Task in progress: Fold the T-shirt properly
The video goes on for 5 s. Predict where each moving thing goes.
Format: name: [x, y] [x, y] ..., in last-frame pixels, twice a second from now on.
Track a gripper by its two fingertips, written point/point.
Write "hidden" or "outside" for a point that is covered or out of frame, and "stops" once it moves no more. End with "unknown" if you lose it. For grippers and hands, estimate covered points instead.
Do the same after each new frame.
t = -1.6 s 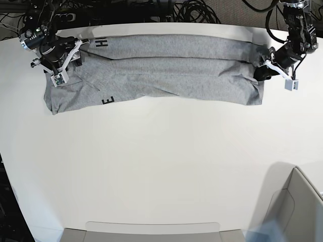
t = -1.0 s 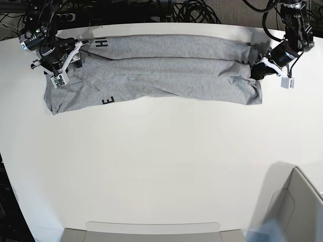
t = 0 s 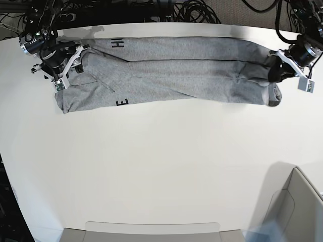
grey printed T-shirt: [165, 72] [153, 72] [142, 72] [137, 72] [136, 72] [136, 72] [136, 72] [136, 72] [137, 72] [134, 75] [126, 82]
robot's left gripper: [268, 74]/[267, 74] [201, 70]/[200, 69] [168, 72]/[167, 72] [164, 71]/[160, 70] [162, 70]/[158, 70] [154, 41]/[153, 41] [161, 53]/[161, 53] stops
robot's right gripper: [77, 72]/[65, 76] [80, 76]/[67, 80] [79, 76]/[67, 80] [79, 76]/[67, 80] [79, 77]/[66, 80] [77, 84]/[64, 88] [58, 85]/[46, 88] [56, 76]/[47, 75] [66, 77]/[58, 76] [86, 78]/[80, 78] [60, 101]/[59, 100]

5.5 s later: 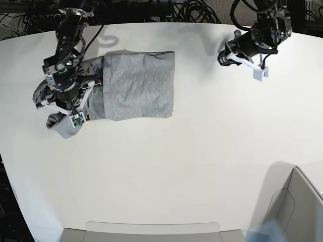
grey printed T-shirt: [111, 88] [129, 91] [135, 89] [139, 88] [144, 86] [146, 85] [148, 84] [148, 84] [148, 84] [150, 85] [156, 98]
robot's left gripper: [214, 60]/[214, 60] [218, 59]/[218, 59] [218, 59]/[217, 59] [218, 56]/[218, 56] [218, 57]/[218, 57] [216, 60]/[216, 60] [216, 60]/[215, 60] [196, 62]/[195, 62] [144, 63]/[144, 63] [145, 53]/[145, 53] [170, 75]/[169, 75]
robot's right gripper: [71, 110]/[70, 111] [116, 112]/[114, 112] [142, 103]/[141, 104] [159, 96]/[148, 105] [171, 100]/[157, 109] [150, 94]/[149, 95] [186, 88]/[184, 90] [148, 130]/[148, 130] [103, 112]/[103, 112] [105, 94]/[105, 94] [123, 79]/[123, 79]

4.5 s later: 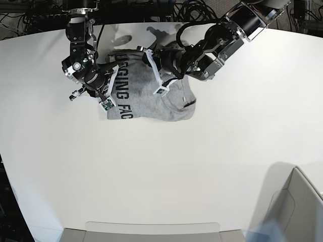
grey printed T-shirt: [150, 85] [156, 98] [162, 110] [172, 119] [182, 129] [184, 129] [186, 129] [205, 126] [234, 120] stops
robot's left gripper: [145, 53]/[145, 53] [170, 75]/[169, 75] [172, 96]/[172, 96] [153, 65]/[152, 64] [189, 89]/[188, 89] [215, 107]/[215, 107] [187, 105]/[187, 105] [218, 98]/[217, 98] [256, 99]/[256, 99] [287, 116]/[287, 116] [293, 85]/[292, 85]
robot's right gripper: [105, 94]/[105, 94] [123, 79]/[123, 79] [124, 104]/[124, 104] [109, 120]/[109, 120] [133, 96]/[133, 96] [127, 117]/[127, 117] [141, 121]/[141, 121] [182, 116]/[182, 116] [201, 107]/[201, 107] [177, 124]/[177, 124] [130, 86]/[130, 87]

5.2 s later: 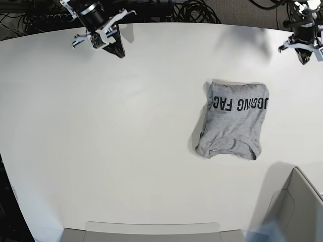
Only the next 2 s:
robot's left gripper: [295, 63]/[295, 63] [279, 7]/[279, 7] outside outside outside
robot's right gripper: [117, 61]/[117, 61] outside outside outside [80, 0]/[80, 0]

